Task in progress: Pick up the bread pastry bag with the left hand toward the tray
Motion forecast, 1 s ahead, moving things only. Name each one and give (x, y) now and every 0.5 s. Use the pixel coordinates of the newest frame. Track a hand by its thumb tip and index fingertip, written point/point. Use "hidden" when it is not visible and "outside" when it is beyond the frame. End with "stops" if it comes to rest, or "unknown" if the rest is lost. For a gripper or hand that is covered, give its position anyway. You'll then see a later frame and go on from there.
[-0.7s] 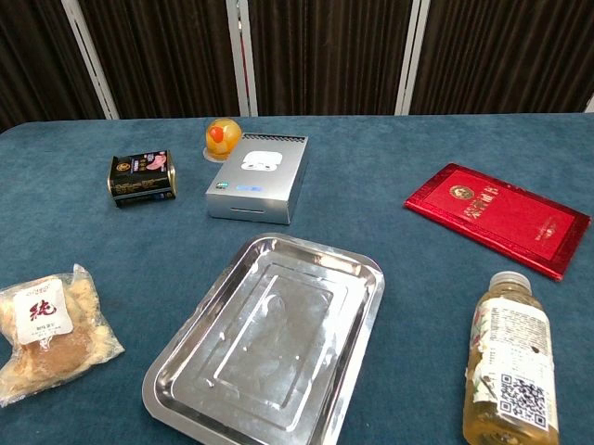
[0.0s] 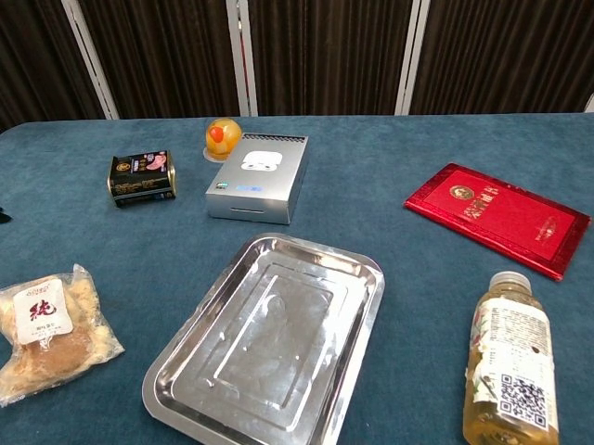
bread pastry bag: (54, 334) (57, 312) (163, 261)
left robot hand: (0, 329)/(10, 219) (45, 329)/(69, 258) (149, 264)/(161, 215)

